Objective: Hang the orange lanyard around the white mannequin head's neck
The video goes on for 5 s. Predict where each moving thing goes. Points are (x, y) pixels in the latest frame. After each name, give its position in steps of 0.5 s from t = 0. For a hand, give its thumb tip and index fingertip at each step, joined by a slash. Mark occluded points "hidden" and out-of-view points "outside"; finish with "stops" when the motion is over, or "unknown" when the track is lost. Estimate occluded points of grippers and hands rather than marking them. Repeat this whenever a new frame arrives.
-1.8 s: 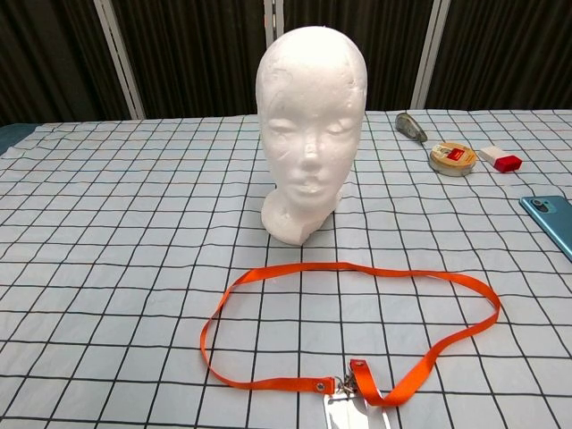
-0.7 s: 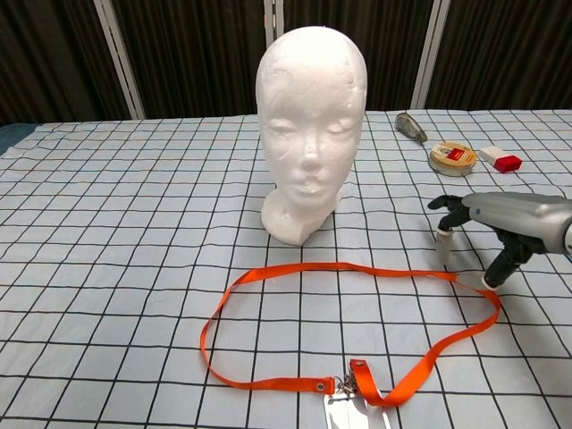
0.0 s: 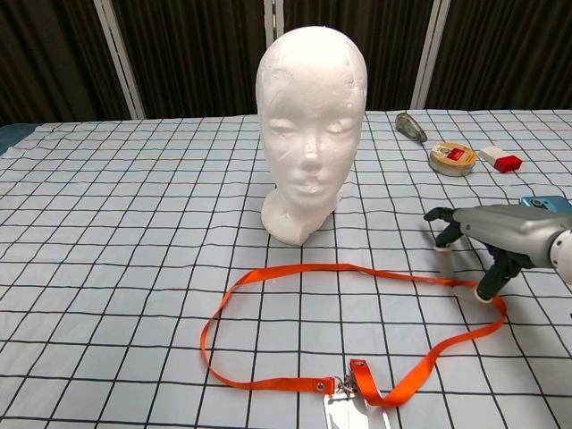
orange lanyard with badge holder: (354, 348) (355, 349) (355, 348) (355, 345) (355, 345) (356, 344) (357, 343) (357, 343) (357, 342) (357, 342) (351, 332)
left robot hand: outside outside (46, 219)/(70, 162) (202, 279)/(226, 234) (231, 286)/(248, 253) (242, 288)/(255, 266) (240, 284)/(249, 270) (240, 280)/(248, 273) (239, 278)/(245, 273) (240, 276)/(244, 273) (221, 247)/(226, 245)
right robot hand: (454, 290)/(450, 277) (452, 286)/(456, 280) (452, 277)/(454, 271) (450, 263)/(453, 259) (454, 259)/(458, 255) (459, 257)/(464, 253) (462, 256)/(467, 253) (464, 255)/(468, 251) (464, 255)/(469, 250) (461, 252)/(466, 248) (455, 238)/(460, 234)

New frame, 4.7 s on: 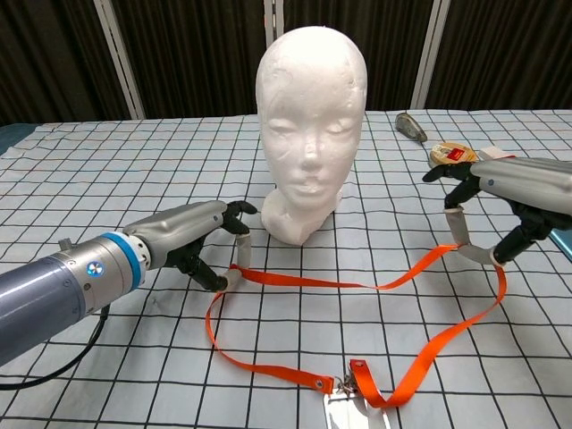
orange lanyard with badge holder: (356, 340) (349, 326) (329, 287) (307, 223) (299, 161) (297, 150) (298, 144) (305, 144) (315, 189) (320, 228) (320, 228)
left robot hand: (238, 270)/(243, 267) (210, 232)/(214, 231) (186, 167)/(190, 165) (177, 89)/(182, 85) (185, 41)/(188, 36) (193, 15)/(196, 10) (201, 16)/(204, 11) (212, 40)/(218, 40) (226, 59)/(218, 35) (202, 61)/(180, 10) (121, 71)/(121, 4)
right robot hand: (459, 248)/(463, 245) (453, 231)/(458, 226) (433, 159)/(437, 153) (424, 64)/(428, 60) (425, 0)/(427, 0) outside outside (407, 10)/(409, 0) (407, 25)/(417, 0) (450, 23)/(468, 0) outside

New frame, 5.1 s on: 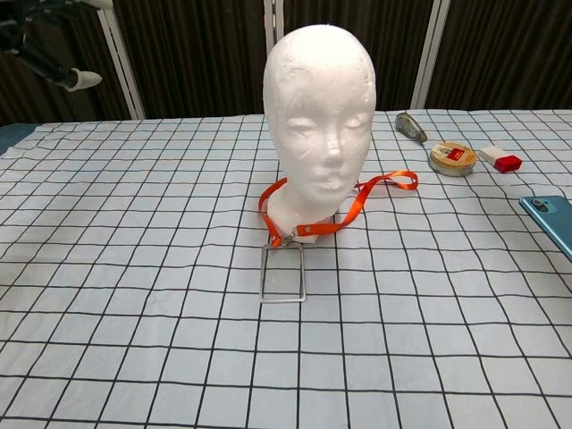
orange lanyard with badge holder: (320, 228) (320, 228) (320, 228) (320, 228) (320, 228) (320, 228) (321, 236) (321, 248) (319, 261) (317, 273) (317, 274)
left robot hand: (101, 79)/(112, 6) (49, 170)/(133, 156) (131, 269)/(215, 256) (201, 270)/(267, 259) (242, 276)/(297, 268) (259, 293)/(314, 289) (263, 322)/(322, 321) (262, 358)/(328, 359) (255, 396)/(329, 398) (234, 421)/(317, 425) (221, 319)/(307, 312)

